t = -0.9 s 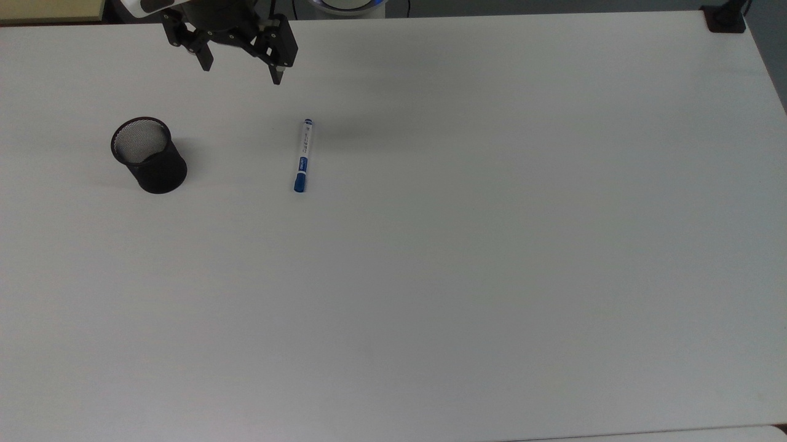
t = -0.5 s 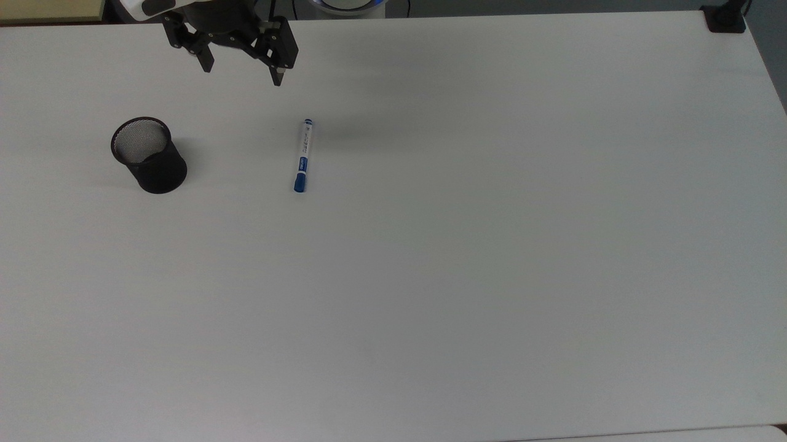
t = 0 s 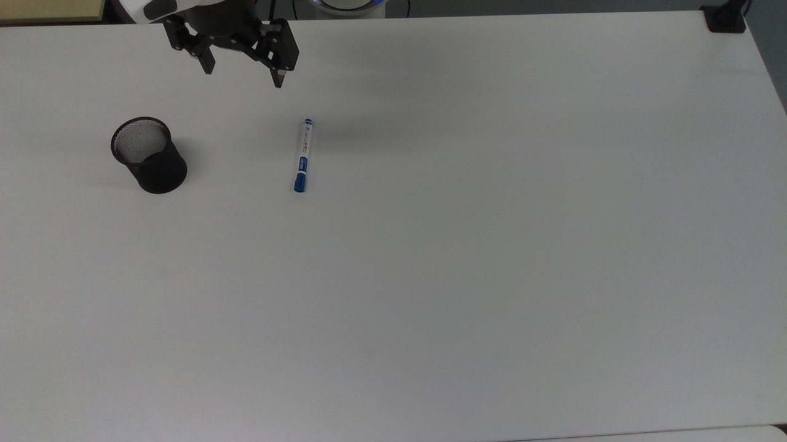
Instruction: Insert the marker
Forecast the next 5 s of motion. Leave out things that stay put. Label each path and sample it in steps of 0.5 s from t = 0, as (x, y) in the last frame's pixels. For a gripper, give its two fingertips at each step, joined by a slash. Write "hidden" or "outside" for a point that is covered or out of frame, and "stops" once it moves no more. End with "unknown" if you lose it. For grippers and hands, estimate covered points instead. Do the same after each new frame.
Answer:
blue and white marker: (304, 156) (304, 156) (304, 156) (304, 156) (304, 156) (313, 156) (311, 157) (266, 142) (208, 146) (151, 149) (126, 149)
gripper: (212, 69)/(276, 80) (216, 78)/(278, 89) (233, 130)/(291, 143) (262, 143)/(312, 154) (291, 162)/(332, 169) (305, 172)/(322, 174) (307, 173)/(317, 175) (261, 158)/(271, 161) (187, 153)/(198, 156) (127, 158)/(137, 162) (111, 157)/(121, 162)

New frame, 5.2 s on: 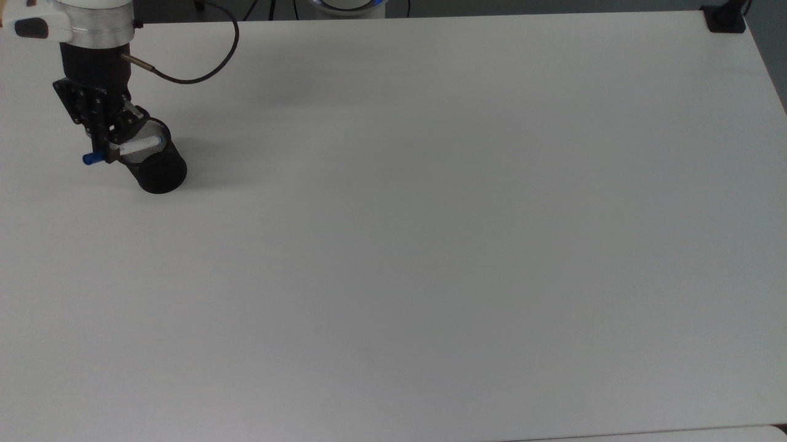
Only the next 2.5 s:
blue and white marker: (122, 150) (111, 147) (124, 147) (137, 152) stops
gripper: (103, 156)/(112, 161) (90, 153)/(99, 158) (106, 153)/(115, 158) (98, 143)/(134, 161) (129, 117)/(182, 139) (210, 90)/(271, 104)

